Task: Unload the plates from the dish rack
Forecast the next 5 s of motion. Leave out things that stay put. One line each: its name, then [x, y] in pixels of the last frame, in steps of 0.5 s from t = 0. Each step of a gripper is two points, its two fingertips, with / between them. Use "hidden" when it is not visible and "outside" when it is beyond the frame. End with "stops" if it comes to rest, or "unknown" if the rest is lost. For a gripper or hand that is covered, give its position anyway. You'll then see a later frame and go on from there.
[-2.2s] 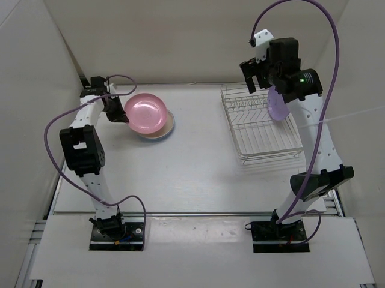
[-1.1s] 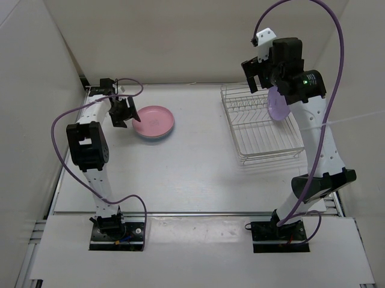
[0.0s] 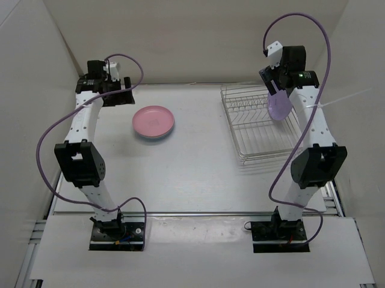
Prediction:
purple plate: [280, 100] [280, 100] [280, 100] [280, 100] [281, 99] [288, 91] [279, 70] [244, 78] [229, 86] [221, 89] [214, 89]
robot's left gripper: [115, 105]/[134, 102] [103, 113]/[123, 112] [100, 114]/[121, 113] [100, 114]/[121, 113] [99, 114]/[120, 112] [100, 111]/[120, 109] [112, 104]/[130, 102] [157, 93]/[168, 98] [188, 92]/[197, 100] [194, 90]/[199, 94] [193, 87]/[194, 88]
robot's right gripper: [274, 87]/[294, 76] [280, 90]/[297, 81] [290, 90]/[294, 88] [295, 89]/[296, 88] [297, 87]/[298, 87] [307, 76]/[307, 76] [304, 60]/[304, 60] [270, 62]/[270, 62] [250, 71]/[250, 71] [241, 73]/[241, 73] [236, 74]/[236, 74]

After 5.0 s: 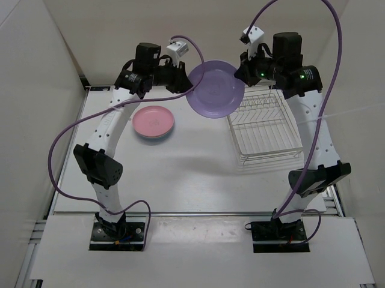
purple plate: [215, 89] [193, 93] [148, 99] [145, 112] [149, 117] [152, 119] stops
robot's left gripper: [193, 87]/[194, 88] [171, 94]/[171, 94] [127, 107]/[128, 107] [130, 122]/[130, 122] [134, 125]/[134, 125] [135, 129]/[138, 127] [134, 131]/[140, 126] [137, 131]/[139, 130] [135, 133]/[141, 128] [128, 134]/[141, 124] [91, 114]/[107, 106]
robot's right gripper: [236, 74]/[236, 74] [233, 80]/[252, 68] [238, 79]/[258, 67] [240, 79]/[260, 66] [240, 78]/[260, 66] [240, 78]/[260, 66] [240, 78]/[260, 66] [240, 78]/[261, 66] [240, 78]/[261, 66] [241, 79]/[262, 67] [293, 77]/[320, 77]

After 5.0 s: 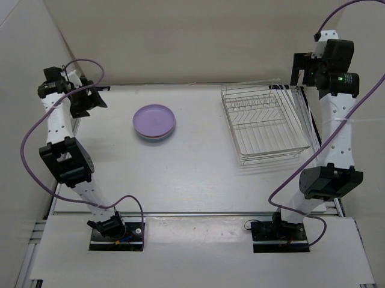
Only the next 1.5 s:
robot's left gripper: [91, 114]/[107, 106] [77, 120]/[95, 113] [74, 124]/[93, 116] [74, 123]/[93, 116]
robot's right gripper: [293, 77]/[320, 77] [307, 102]/[334, 102] [311, 102]/[339, 103] [314, 101]/[342, 103]

